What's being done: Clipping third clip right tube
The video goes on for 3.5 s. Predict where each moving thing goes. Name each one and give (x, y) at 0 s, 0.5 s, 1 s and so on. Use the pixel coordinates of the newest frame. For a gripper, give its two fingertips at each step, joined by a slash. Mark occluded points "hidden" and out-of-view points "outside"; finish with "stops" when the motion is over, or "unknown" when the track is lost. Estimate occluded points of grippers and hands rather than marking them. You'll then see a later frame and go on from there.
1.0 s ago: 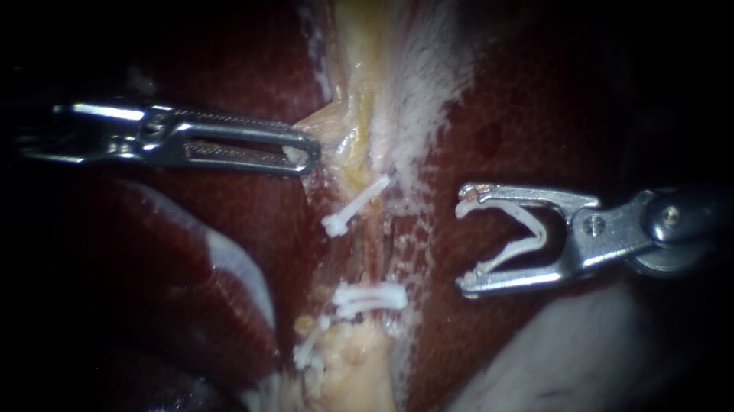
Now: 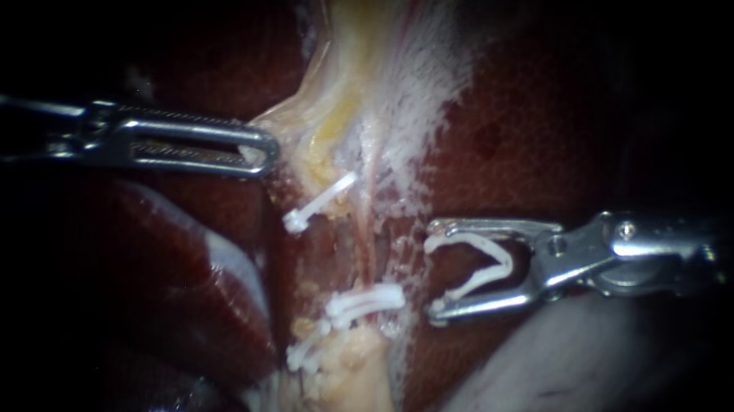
white V-shaped surgical clip: (471, 270) (434, 262) (419, 263) (392, 271) (373, 268) (365, 264) (359, 259) (353, 254)
gallbladder tissue: (333, 103) (318, 105) stops
white closed surgical clip: (318, 204) (292, 211) (284, 214) stops
left gripper: (278, 157)/(272, 145) (244, 165)/(239, 153) (235, 168)/(229, 157) stops
right gripper: (428, 227)/(429, 317) (392, 225)/(389, 306) (380, 228)/(374, 303) (367, 237)/(350, 314) (352, 233)/(333, 310) (342, 235)/(324, 297) (333, 237)/(317, 283) (325, 240)/(311, 268)

